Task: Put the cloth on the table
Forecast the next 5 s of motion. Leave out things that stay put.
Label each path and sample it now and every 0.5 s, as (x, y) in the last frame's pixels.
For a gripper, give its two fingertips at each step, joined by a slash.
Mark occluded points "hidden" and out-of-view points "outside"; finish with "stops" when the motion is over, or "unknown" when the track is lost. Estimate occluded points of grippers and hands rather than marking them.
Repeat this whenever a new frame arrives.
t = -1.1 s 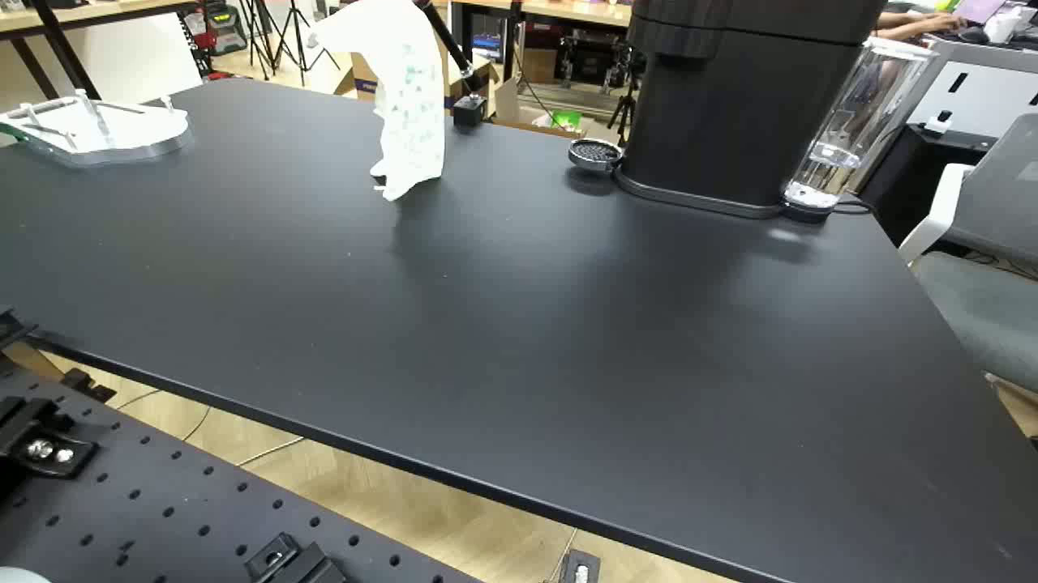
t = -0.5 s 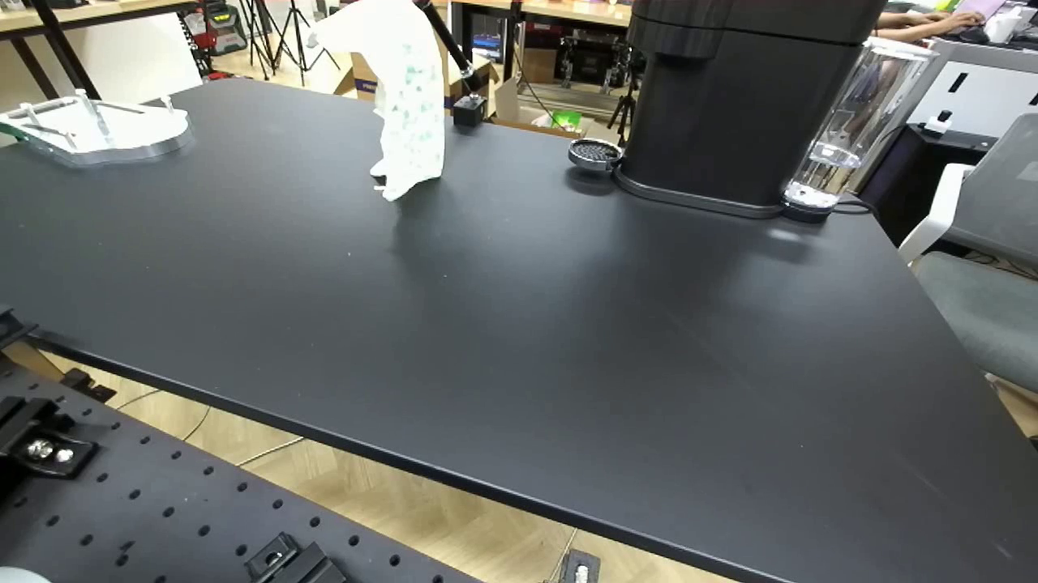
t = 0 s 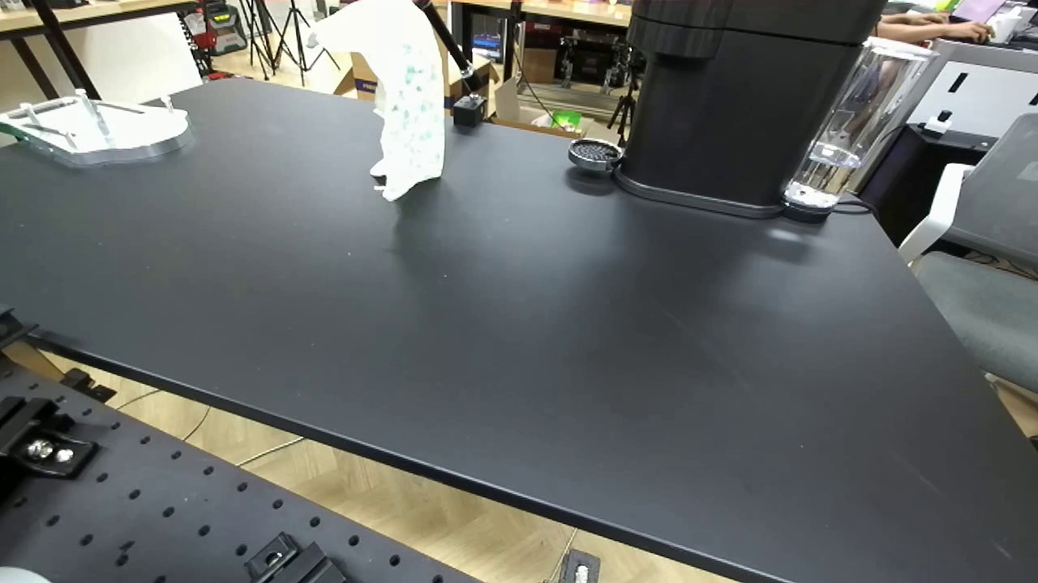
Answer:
white cloth with green pattern: (401, 89) (401, 89) (401, 89) (401, 89) (402, 89) (405, 92) (403, 95) (391, 97) (363, 105) (252, 145) (231, 172)
black robot gripper: outside outside outside (282, 43)/(379, 25) (312, 45)/(403, 27) (339, 49)/(405, 37) (343, 58)/(382, 51) (318, 68)/(340, 62) (280, 72)/(288, 66) (188, 34)/(200, 32) (197, 31)/(218, 27)

